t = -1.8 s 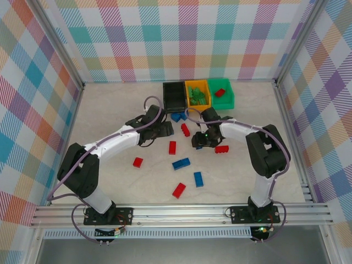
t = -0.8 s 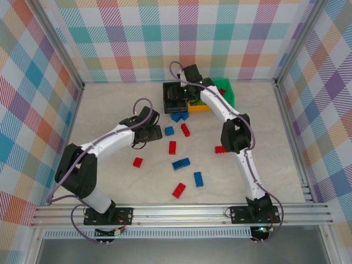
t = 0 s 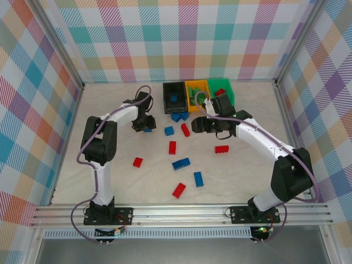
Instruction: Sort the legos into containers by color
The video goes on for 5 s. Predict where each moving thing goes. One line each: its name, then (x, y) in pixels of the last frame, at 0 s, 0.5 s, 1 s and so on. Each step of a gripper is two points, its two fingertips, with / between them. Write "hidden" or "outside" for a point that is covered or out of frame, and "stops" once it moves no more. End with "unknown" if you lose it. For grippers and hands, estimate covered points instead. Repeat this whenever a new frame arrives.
small blue brick: (147, 129) (158, 111) (172, 103) (177, 98) (178, 97) (178, 97) (178, 97) (179, 96) stops
long blue brick: (199, 179) (199, 179) (199, 179) (199, 179) (200, 178) (197, 167) (185, 122) (175, 96) (171, 97) stops
robot's left gripper: (144, 130)/(152, 128) (154, 113)/(161, 112) (165, 90)/(174, 87) (156, 111)/(168, 107) (143, 123)/(157, 119) (141, 131)/(154, 127) (153, 146)/(167, 144) (160, 156)/(174, 155) (162, 156)/(176, 157) (166, 153)/(180, 155) (163, 152)/(178, 155)
robot's right gripper: (193, 127)/(204, 126) (196, 141)/(207, 141) (192, 151)/(203, 150) (197, 172)/(208, 170) (194, 183)/(205, 180) (195, 173)/(200, 172) (185, 113)/(189, 113) (174, 95)/(184, 96) (188, 123)/(198, 122) (201, 145)/(212, 144) (199, 141)/(210, 140)

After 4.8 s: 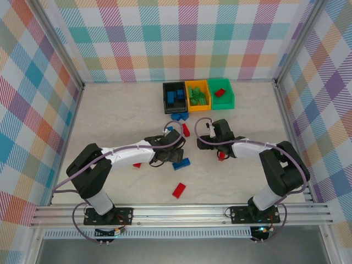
medium blue brick: (178, 164) (178, 164) (178, 164) (179, 165) hidden hidden hidden hidden (179, 102) stops
robot's left gripper: (164, 153)/(178, 155) (164, 152)/(178, 158) (170, 152)/(182, 161) (175, 160)/(185, 168) (178, 163)/(181, 165) (175, 131)/(179, 133) (169, 100)/(178, 100) (166, 111)/(180, 111) (158, 141)/(172, 141) (159, 149)/(172, 147) (160, 151)/(174, 150)
robot's right gripper: (200, 141)/(211, 140) (198, 141)/(210, 140) (198, 140)/(210, 139) (198, 140)/(210, 139) (199, 140)/(210, 139) (198, 140)/(210, 139) (198, 138)/(209, 137) (197, 139)/(208, 138) (196, 142)/(207, 141) (189, 150)/(200, 148) (182, 158)/(193, 155)

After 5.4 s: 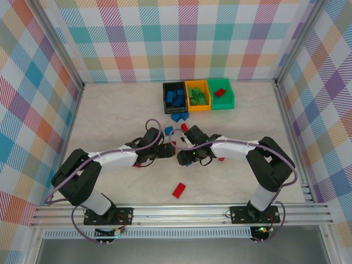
small blue brick: (188, 162) (187, 162) (186, 163) hidden hidden hidden (176, 101) stops
robot's left gripper: (158, 150)/(172, 149) (157, 152)/(171, 151) (157, 152)/(171, 151) (154, 152)/(168, 150) (149, 153)/(163, 151) (142, 154)/(157, 152) (145, 156)/(160, 154) (160, 136)/(175, 135) (160, 131)/(174, 129) (167, 132)/(174, 130) (169, 123)/(176, 122)
robot's right gripper: (181, 160)/(192, 156) (181, 162)/(188, 159) (182, 160)/(187, 158) (176, 137)/(181, 135) (175, 102)/(181, 101) (169, 97)/(179, 95) (184, 124)/(195, 122) (199, 143)/(211, 141) (202, 144)/(214, 141) stops

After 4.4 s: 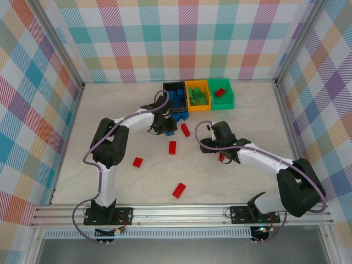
small blue brick: (173, 95) (173, 95) hidden (172, 95) (171, 96) (169, 98) (168, 97) (167, 95) stops
small blue brick: (180, 94) (180, 94) (180, 94) (180, 94) (178, 95) (176, 96) (175, 94) (175, 93) stops
long blue brick: (170, 97) (170, 97) hidden (170, 98) (168, 99) (166, 100) (165, 99) (165, 97) stops
medium blue brick: (179, 102) (179, 102) (179, 102) (179, 102) (177, 103) (176, 105) (175, 104) (174, 102) stops
small blue brick: (169, 131) (171, 127) hidden (176, 98) (175, 99) (173, 100) (173, 99) (172, 97) stops
small blue brick: (184, 116) (184, 116) (184, 116) (184, 116) (184, 117) (183, 118) hidden hidden hidden (177, 114) hidden
black bin: (175, 97) (175, 97) (175, 97) (175, 98) (173, 99) (172, 100) (171, 99) (170, 97) stops
yellow bin with green bricks: (198, 96) (198, 96) (198, 96) (198, 96) (196, 96) (194, 96) (193, 95) (192, 94) stops
green bin: (221, 94) (221, 94) (221, 94) (221, 94) (219, 93) (218, 92) (216, 91) (215, 90) (214, 91) stops
small red brick: (220, 93) (220, 93) (220, 93) (220, 93) (218, 92) (215, 91) (214, 90) stops
robot's left gripper: (167, 132)/(174, 130) (168, 126)/(175, 125) (176, 92)/(183, 90) (170, 93)/(181, 88) (158, 113)/(170, 108) (155, 136)/(168, 133) (155, 143)/(168, 139) stops
robot's right gripper: (203, 144)/(215, 141) (203, 144)/(215, 142) (205, 145)/(218, 143) (206, 147)/(219, 145) (198, 148)/(210, 146) (187, 121)/(198, 121) (182, 118)/(193, 117) (178, 115)/(189, 115) (173, 118)/(183, 117) (169, 124)/(178, 122) (170, 121)/(177, 121)

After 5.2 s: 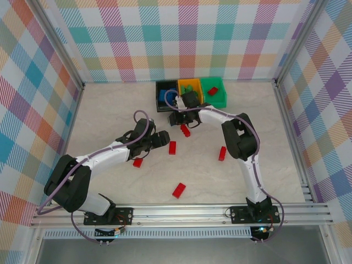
small blue brick: (173, 121) (173, 123) (173, 123) hidden hidden hidden hidden hidden (161, 86) stops
robot's left gripper: (153, 141)/(167, 138) (151, 143)/(164, 139) (146, 147)/(160, 142) (143, 149)/(156, 144) (142, 148)/(155, 143) (142, 150)/(155, 144) (141, 150)/(154, 145) (141, 150)/(154, 145) (145, 150)/(158, 144) (148, 147)/(161, 142) (148, 147)/(161, 142)
robot's right gripper: (171, 121)/(175, 121) (172, 122)/(176, 122) (169, 118)/(177, 116) (166, 125)/(173, 123) (167, 124)/(171, 123) (164, 98)/(169, 97) (164, 92)/(169, 92) (164, 91)/(174, 90) (166, 94)/(176, 92) (173, 115)/(183, 114) (172, 115)/(183, 113)

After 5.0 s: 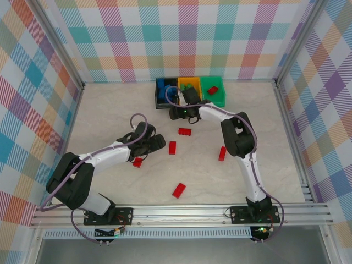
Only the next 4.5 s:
small blue brick: (173, 89) (172, 88) (171, 85) (169, 83) (169, 83) (169, 83) (169, 83) (171, 80) stops
long blue brick: (162, 93) (162, 91) (161, 89) stops
medium blue brick: (171, 97) (170, 95) (168, 93) (165, 91) stops
small blue brick: (169, 96) (168, 94) (166, 92) (164, 89) stops
small blue brick: (169, 93) (169, 91) (167, 89) (166, 86) stops
black bin: (167, 93) (166, 91) (165, 88) (163, 85) stops
yellow bin with green bricks: (190, 92) (189, 90) (187, 89) (185, 88) (185, 88) (185, 88) (185, 88) (187, 82) stops
green bin: (213, 91) (212, 90) (211, 90) (208, 90) (208, 90) (208, 90) (208, 90) (210, 79) (210, 75) (209, 76)
small red brick: (212, 90) (212, 89) (211, 88) (210, 89) (210, 89) (210, 89) (210, 89) (208, 78) (206, 74) (204, 75)
robot's left gripper: (148, 147)/(161, 142) (148, 147)/(161, 141) (146, 149)/(159, 144) (144, 148)/(157, 143) (141, 126)/(153, 118) (146, 93)/(153, 87) (150, 92)/(155, 88) (157, 93)/(159, 91) stops
robot's right gripper: (172, 114)/(183, 113) (170, 111)/(181, 111) (169, 104)/(178, 108) (159, 112)/(165, 114) (170, 111)/(179, 113) (172, 113)/(180, 116) (172, 115)/(180, 118) (172, 115)/(181, 117) (171, 97)/(181, 99) (165, 100)/(173, 103)

